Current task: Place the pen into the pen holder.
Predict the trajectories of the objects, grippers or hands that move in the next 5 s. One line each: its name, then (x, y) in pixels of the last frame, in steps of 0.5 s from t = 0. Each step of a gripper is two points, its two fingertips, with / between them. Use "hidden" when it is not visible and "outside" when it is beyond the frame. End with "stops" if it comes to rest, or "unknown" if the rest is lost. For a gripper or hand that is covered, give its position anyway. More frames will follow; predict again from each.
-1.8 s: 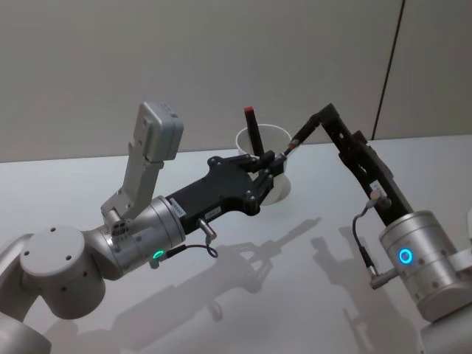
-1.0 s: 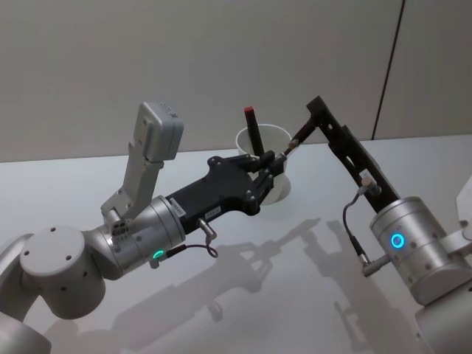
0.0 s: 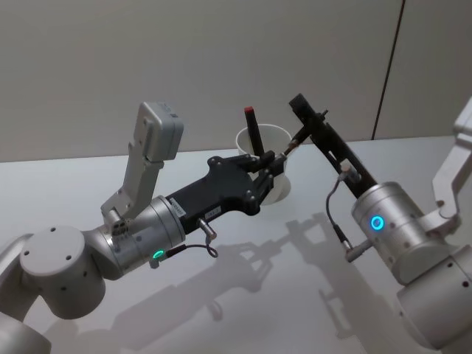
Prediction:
black pen with silver band: (291, 150) (291, 150) (291, 150) (291, 150) (291, 149) (291, 149) (296, 147) (302, 144) (320, 137) (335, 121) (336, 106)
robot's left gripper: (274, 159)/(280, 164) (274, 159)/(280, 164) (274, 159)/(280, 164) (274, 160)/(280, 164) (274, 159)/(280, 165) (268, 150)/(292, 171) (260, 145)/(298, 178) stops
robot's right gripper: (296, 97)/(324, 125) (285, 99)/(313, 126) (287, 106)/(304, 121) (294, 114)/(298, 118) (294, 114)/(298, 118) (294, 114)/(298, 118) (294, 113)/(298, 117) (307, 103)/(312, 107) (329, 94)/(334, 98) (345, 77)/(350, 81) (336, 61)/(342, 63)

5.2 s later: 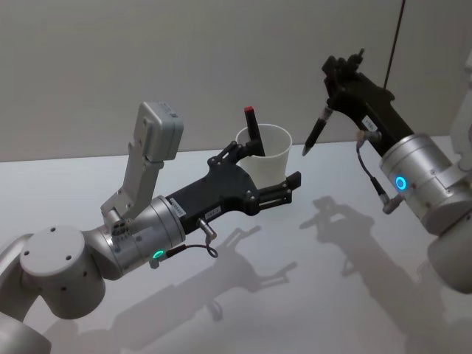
black pen with silver band: (333, 102) (323, 99) (317, 95) (311, 91) (303, 90) (290, 97) (282, 120) (280, 153) stops
robot's right gripper: (329, 59)/(336, 60) (313, 59)/(320, 58) (305, 52)/(312, 51) (300, 50)/(307, 48) (288, 54)/(295, 52) (274, 63)/(281, 61) (264, 74)/(271, 71) (251, 80)/(274, 71) (244, 78)/(288, 63) (285, 59)/(335, 48) (337, 59)/(391, 51)

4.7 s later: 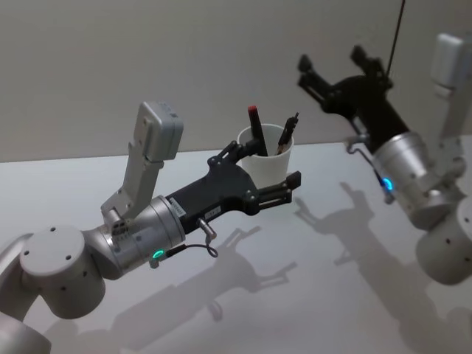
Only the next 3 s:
robot's left gripper: (260, 145)/(298, 178) (260, 145)/(298, 178) (254, 143)/(293, 175) (231, 136)/(274, 164) (206, 128)/(252, 153) (196, 125)/(243, 149) (196, 124)/(243, 148)
robot's right gripper: (308, 58)/(360, 48) (353, 61)/(409, 54) (358, 104)/(412, 93) (363, 163)/(413, 147) stops

